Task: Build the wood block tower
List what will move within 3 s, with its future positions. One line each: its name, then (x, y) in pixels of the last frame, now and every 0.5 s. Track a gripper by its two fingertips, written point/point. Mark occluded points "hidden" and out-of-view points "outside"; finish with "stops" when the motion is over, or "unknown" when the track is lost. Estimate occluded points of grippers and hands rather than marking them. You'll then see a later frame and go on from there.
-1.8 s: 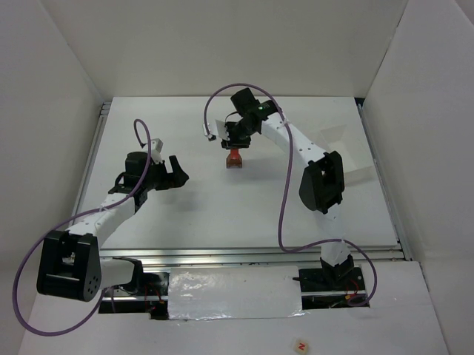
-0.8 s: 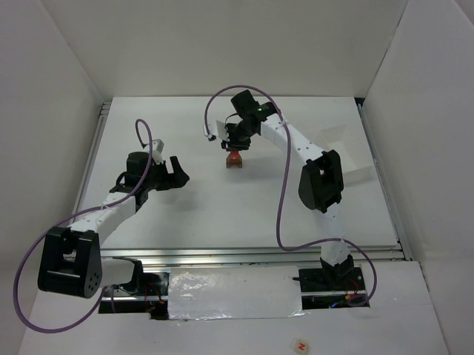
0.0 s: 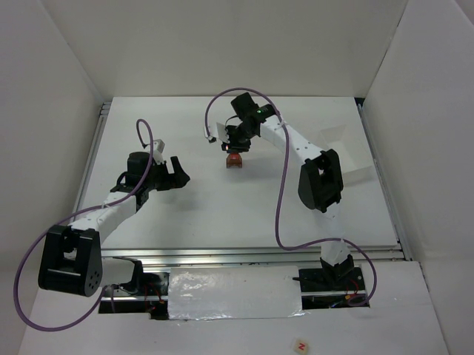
robot's left gripper: (169, 179)/(189, 177) (169, 179)/(189, 177) (170, 179)/(189, 177) (170, 179)/(189, 178) (171, 180)/(190, 178) (170, 176)/(190, 175) (157, 170)/(178, 165)
robot's right gripper: (234, 152)/(232, 144) (234, 153)/(232, 145) (234, 154)/(233, 146) (234, 155)/(232, 144) (234, 157)/(232, 141) (237, 165)/(233, 141) (252, 150)/(273, 137)

